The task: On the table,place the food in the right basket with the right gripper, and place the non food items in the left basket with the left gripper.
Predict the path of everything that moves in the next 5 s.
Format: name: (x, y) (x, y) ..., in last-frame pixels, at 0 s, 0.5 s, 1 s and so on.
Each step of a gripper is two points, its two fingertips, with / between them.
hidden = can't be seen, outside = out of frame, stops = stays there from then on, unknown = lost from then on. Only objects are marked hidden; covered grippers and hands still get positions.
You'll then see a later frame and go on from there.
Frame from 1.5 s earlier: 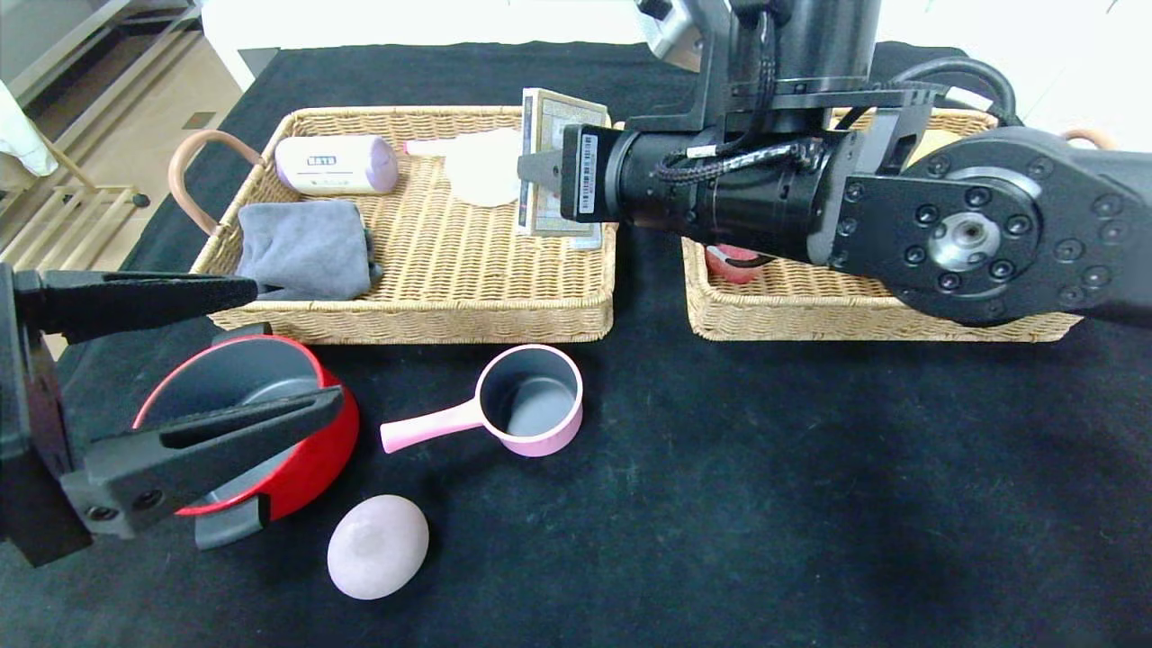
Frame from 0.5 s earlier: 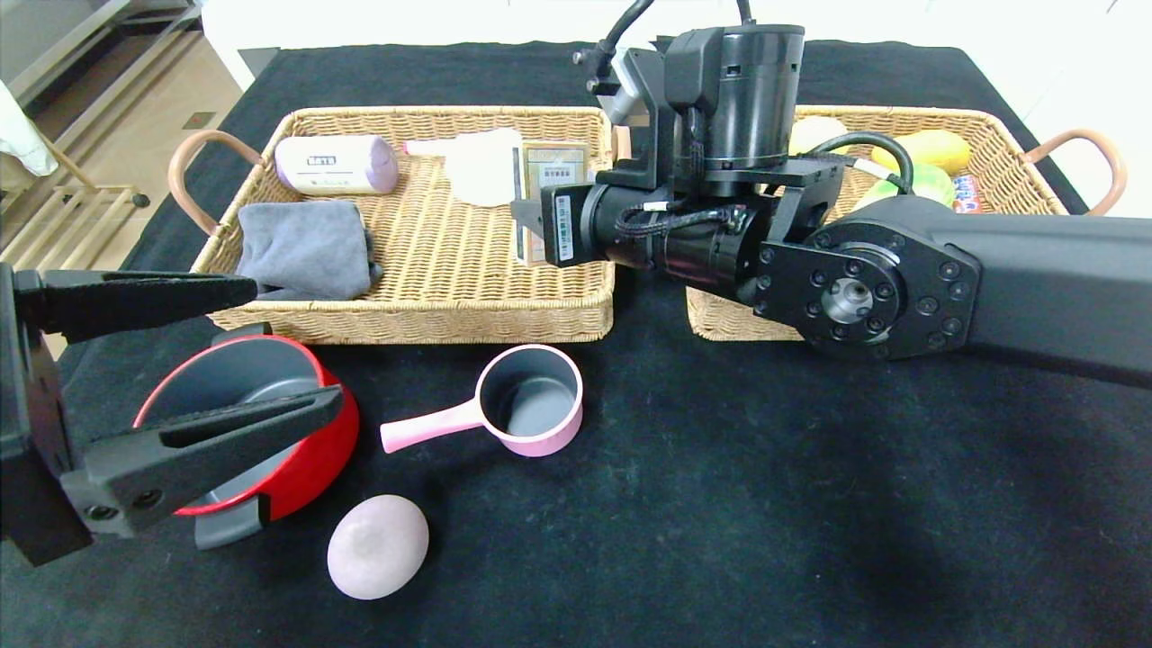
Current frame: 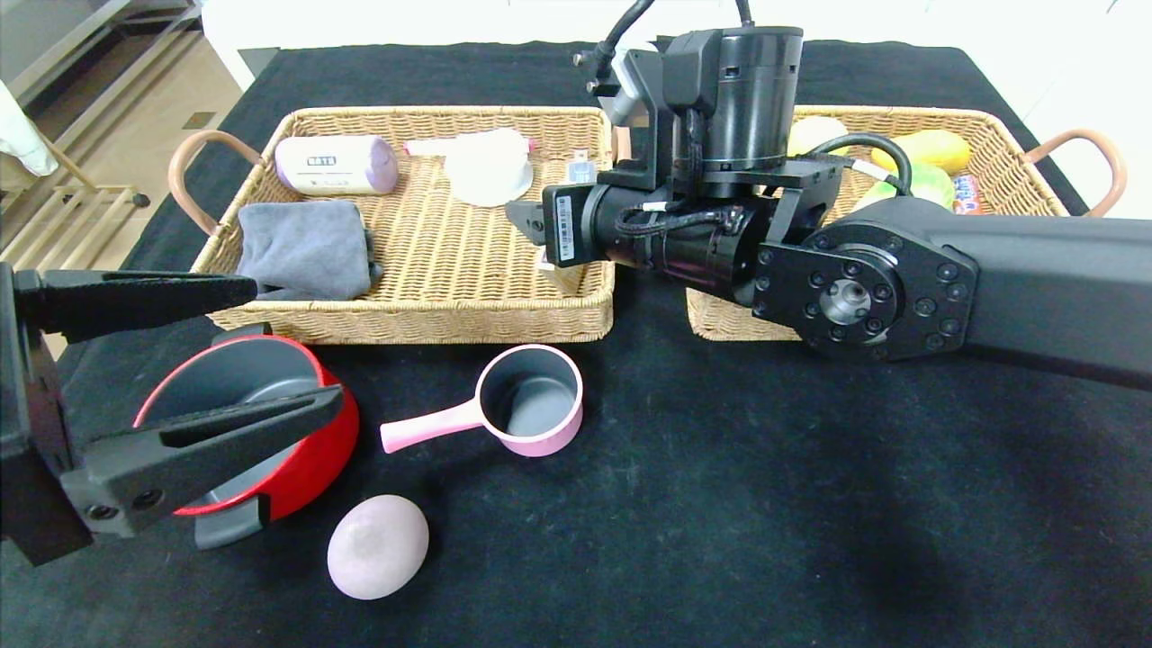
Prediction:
left gripper: (344, 392)/(257, 288) (342, 391)/(256, 287) (340, 390)/(255, 285) (338, 389)/(253, 284) (336, 391)/(251, 284) (333, 392)/(249, 284) (331, 392)/(247, 284) (331, 392)/(247, 284) (331, 388)/(245, 283) (316, 394)/(218, 300) (284, 438)/(179, 358)
right gripper: (504, 211)/(536, 176) (522, 213)/(560, 181) (540, 214)/(584, 185) (581, 222)/(628, 192) (714, 250)/(755, 208) (846, 279)/(882, 224) (905, 309)/(947, 248) (923, 313)/(987, 262) (930, 319)/(997, 267) stops

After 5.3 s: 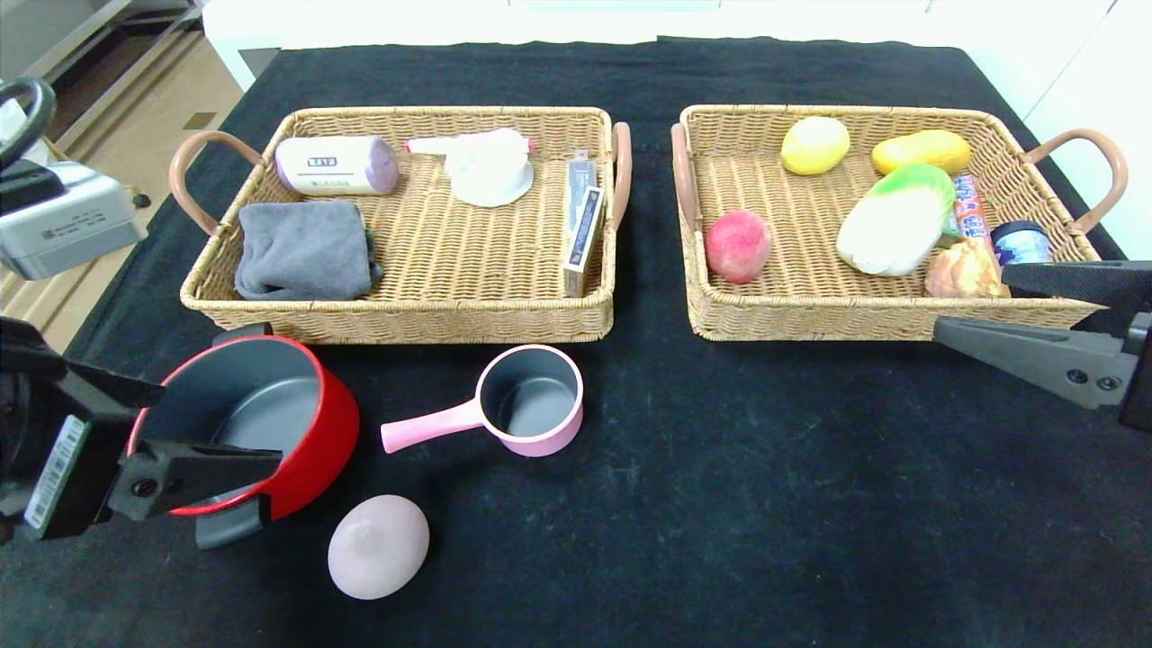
red pot: (245, 434) (245, 434) (245, 434) (245, 434) (245, 434) (243, 433) (235, 432) (224, 432) (212, 430) (194, 418) (179, 397)
left gripper: (283, 459)/(176, 394) (325, 457)/(242, 403) (355, 448)/(281, 400) (365, 445)/(291, 400) (376, 437)/(299, 397) (370, 438)/(311, 406) (346, 434)/(327, 421) (333, 433)/(317, 422) (320, 431)/(306, 422) (305, 423)/(288, 414) (292, 407)/(274, 398)

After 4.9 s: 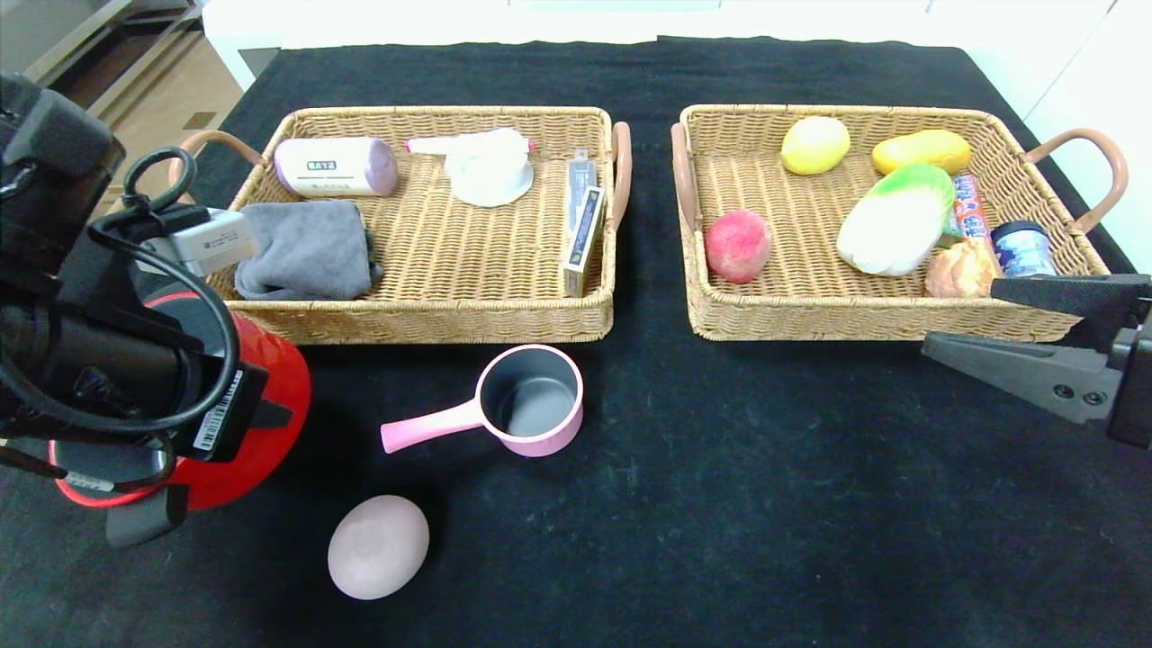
red pot: (178, 407) (182, 336) (186, 264) (228, 209) (297, 164) (346, 164) (383, 193) (421, 223) stops
left gripper: (292, 416)/(274, 407) (295, 349)/(277, 341) (298, 282)/(281, 275) (334, 230)/(318, 222) (394, 186)/(378, 179) (432, 175)/(415, 167) (455, 184)/(438, 176) (479, 194)/(461, 185) (486, 207)/(451, 178) (493, 221)/(438, 170) (505, 288)/(432, 224)

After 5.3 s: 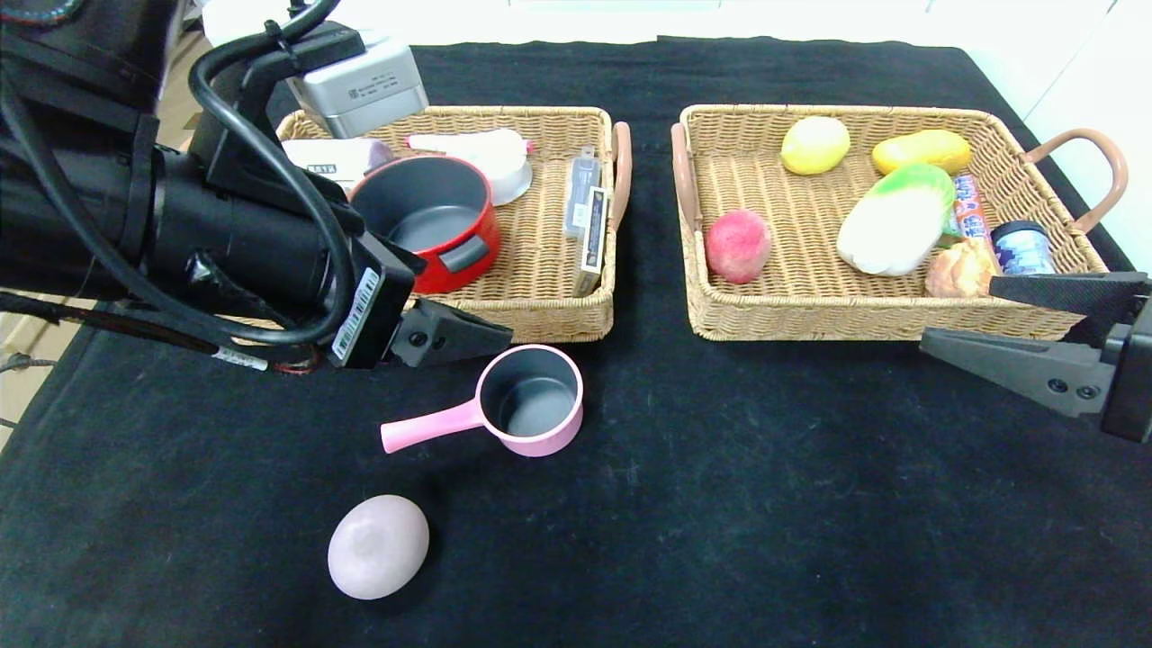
small pink saucepan: (511, 405) (511, 405) (511, 405) (511, 405) (511, 405) (511, 405) (511, 405) (502, 415) (493, 421) (488, 417) (483, 413)
left gripper: (513, 335)/(428, 263) (548, 408)/(471, 326) (579, 459)/(517, 378) (604, 472)/(543, 393) (603, 473)/(546, 389) (596, 472)/(541, 387) (590, 470)/(538, 388) (577, 452)/(545, 405) (567, 436)/(549, 414) (563, 429)/(546, 407) (559, 422)/(542, 401)
right gripper: (920, 338)/(988, 286) (918, 337)/(986, 286) (919, 335)/(988, 283) (923, 332)/(991, 280) (929, 326)/(999, 275) stops

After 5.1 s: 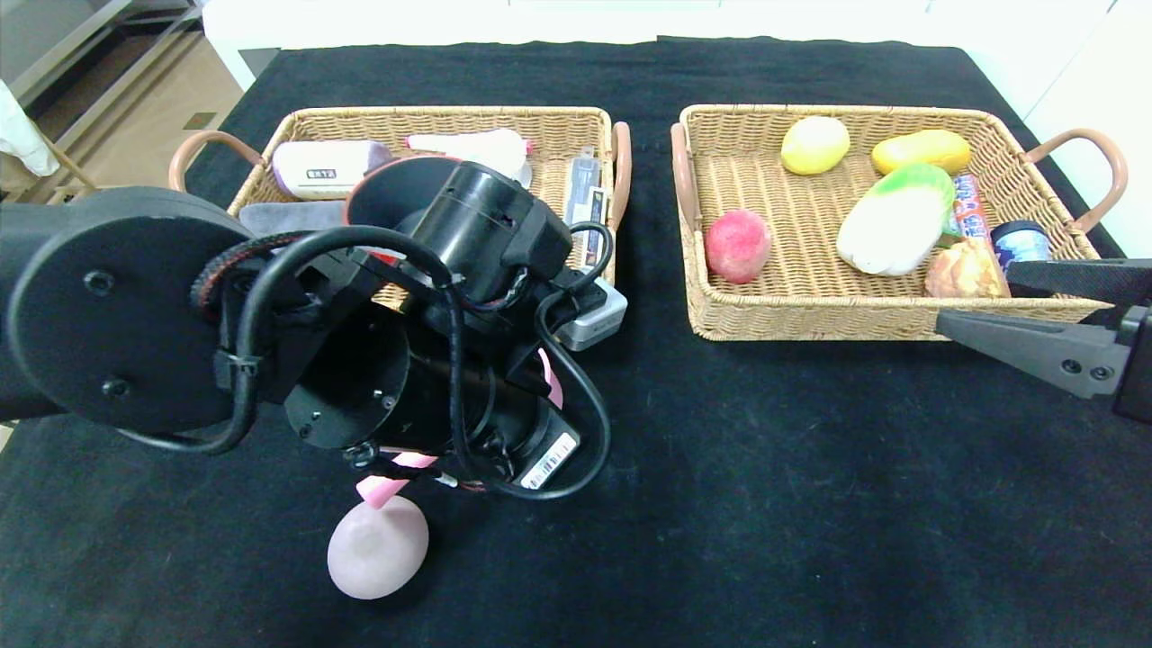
small pink saucepan: (482, 412) (432, 346) (382, 280) (349, 220) (351, 187) (360, 176) (374, 188) (392, 212) (419, 207) stops
left gripper: (558, 421)/(542, 400) (515, 358)/(499, 335) (473, 294)/(455, 271) (442, 239)/(423, 217) (435, 213)/(417, 194) (437, 205)/(419, 186) (443, 212)/(422, 184) (451, 228)/(423, 184) (459, 237)/(417, 175) (466, 238)/(410, 173) (467, 244)/(406, 176)
right gripper: (936, 320)/(1006, 272) (937, 320)/(1008, 271) (937, 319)/(1009, 270) (938, 319)/(1009, 270) (937, 320)/(1008, 271) (936, 320)/(1007, 272) (926, 326)/(996, 278) (910, 334)/(981, 287) (931, 322)/(1002, 274) stops

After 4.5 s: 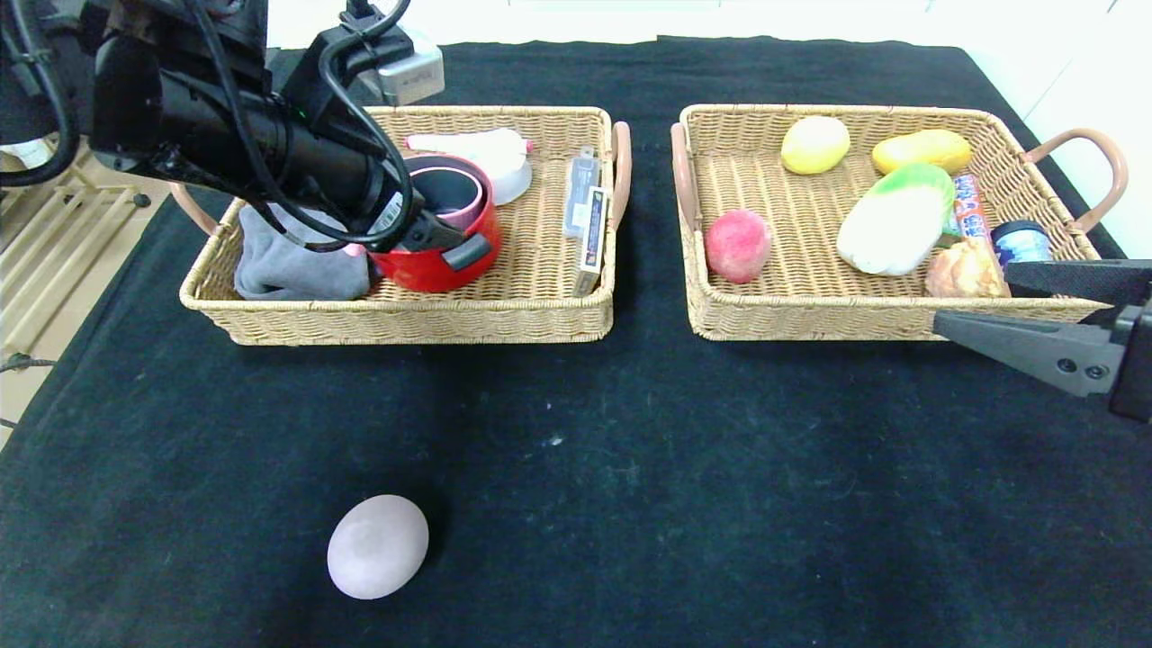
left gripper: (466, 238)/(410, 173) (467, 243)/(406, 176) (451, 276)/(383, 206) (415, 360)/(336, 284) (399, 459)/(326, 383) (408, 526)/(344, 454) (425, 562)/(362, 488) (432, 573)/(368, 499) (433, 574)/(368, 502) (431, 574)/(366, 505) (403, 572)/(356, 525)

